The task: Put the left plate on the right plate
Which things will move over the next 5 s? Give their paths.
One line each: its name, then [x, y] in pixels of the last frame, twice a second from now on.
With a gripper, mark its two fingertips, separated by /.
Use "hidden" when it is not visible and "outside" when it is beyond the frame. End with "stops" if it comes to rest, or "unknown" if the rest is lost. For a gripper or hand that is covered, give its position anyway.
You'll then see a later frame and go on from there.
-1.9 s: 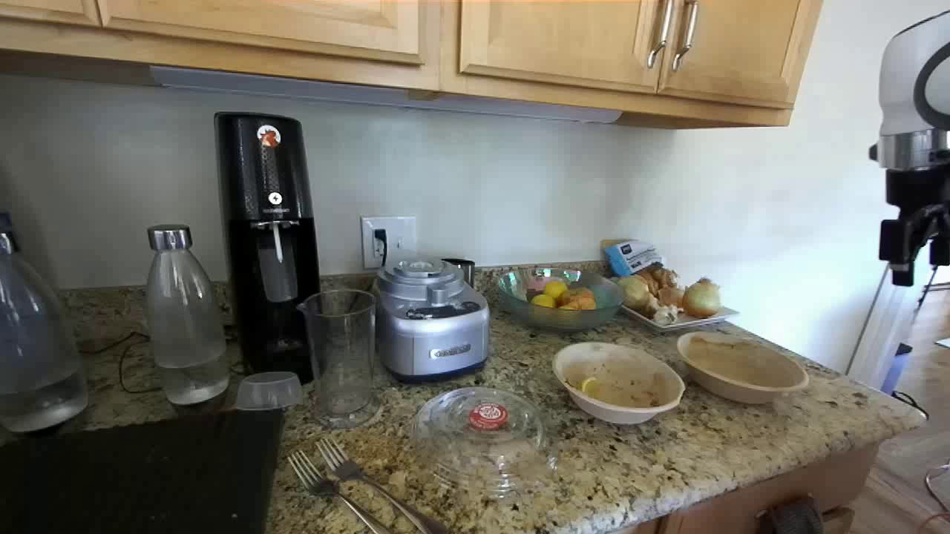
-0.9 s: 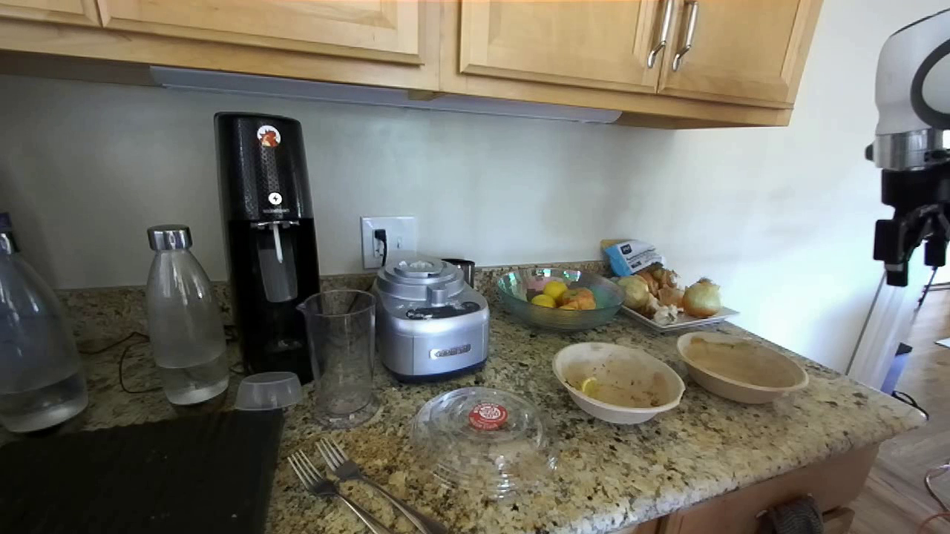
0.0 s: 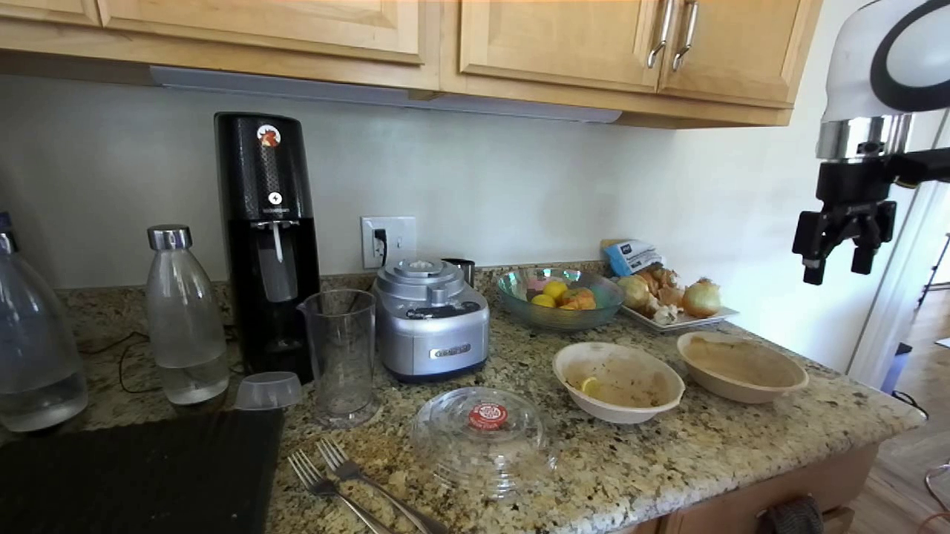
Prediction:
gripper: [856, 272]/[812, 282] [845, 279]/[796, 283] [790, 314]/[729, 304] [763, 330]/[702, 317] [753, 339]/[692, 325] [718, 376]/[659, 352] [712, 385]/[654, 358] [707, 384]/[651, 357] [697, 390]/[650, 365] [673, 398]/[652, 386] [655, 388]/[651, 386]

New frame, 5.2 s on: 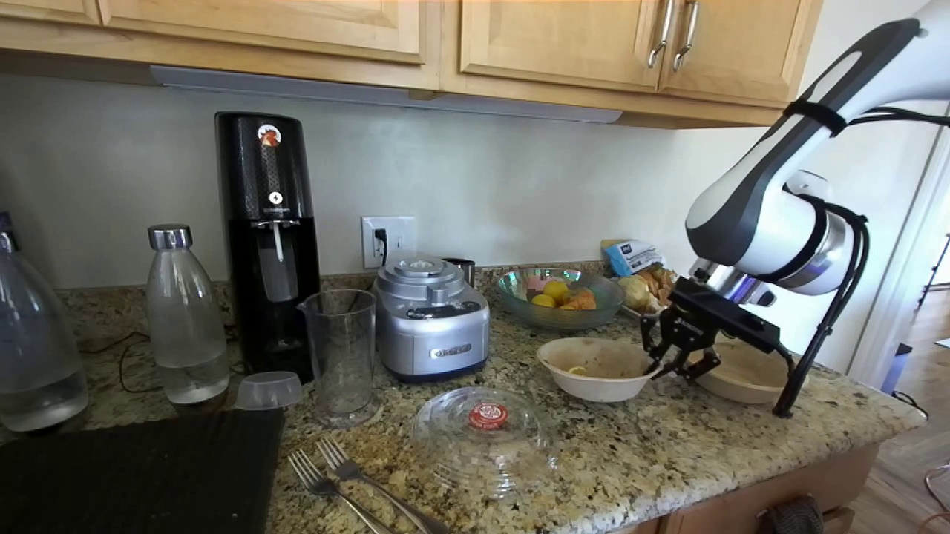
paper bowl with lemon slice: [598, 368] [595, 337] [619, 326] [623, 326] [630, 322] [660, 316] [696, 315] [718, 318] [721, 323] [723, 325] [729, 328]
gripper: [649, 381]/[646, 379] [645, 350]/[641, 348] [672, 338]/[669, 336] [675, 338]/[672, 336] [680, 336]/[676, 335] [708, 330]/[705, 328] [755, 332]/[752, 329] [770, 335]/[767, 333] [773, 340]/[769, 338] [772, 340]/[769, 338] [781, 347]/[778, 345]

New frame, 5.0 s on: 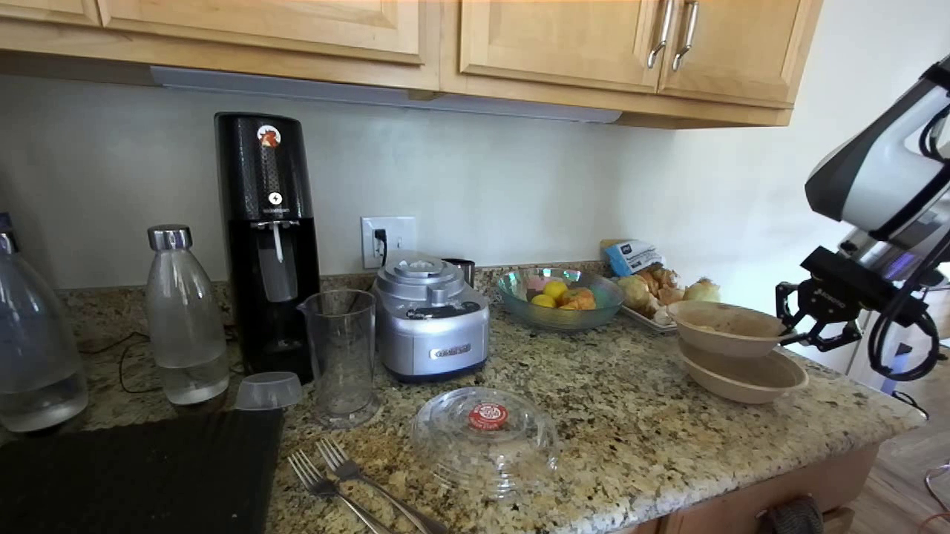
paper bowl with lemon slice: [729, 328] [737, 347] [744, 358] [746, 361] [748, 363] [745, 362] [741, 361] stops
gripper: [781, 347]/[778, 345] [793, 367]/[789, 364] [801, 381]/[798, 378] [808, 388]/[795, 379] [817, 382]/[778, 355] [819, 380]/[766, 344] [812, 374]/[760, 342] [803, 376]/[775, 359] [799, 376]/[794, 373] stops

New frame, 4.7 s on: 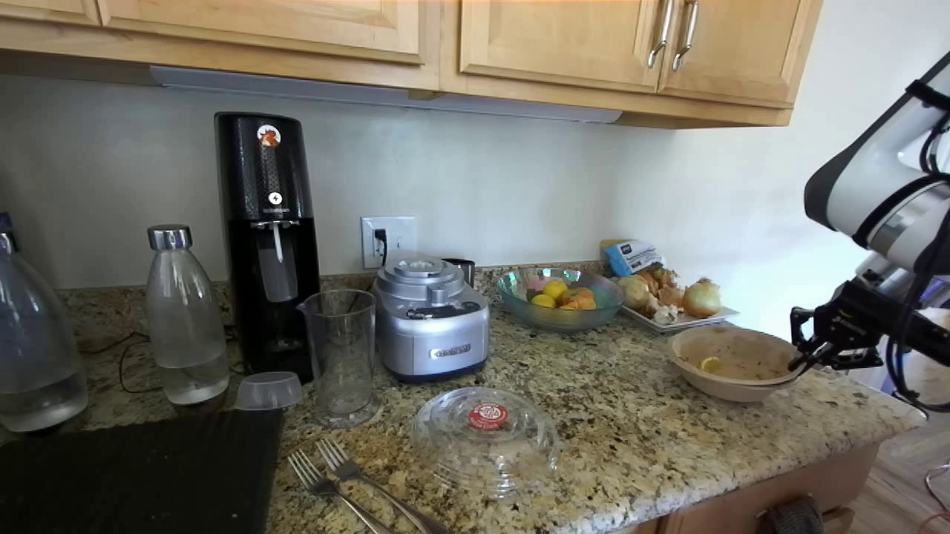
gripper: [797, 373]/[794, 371] [801, 372]/[798, 370] [797, 377]/[791, 373] [804, 383]/[771, 363] [805, 381]/[751, 352] [801, 377]/[746, 353] [831, 396]/[771, 377] [840, 390]/[779, 370] [838, 389]/[777, 369] [832, 384]/[772, 364] [826, 366]/[768, 344]

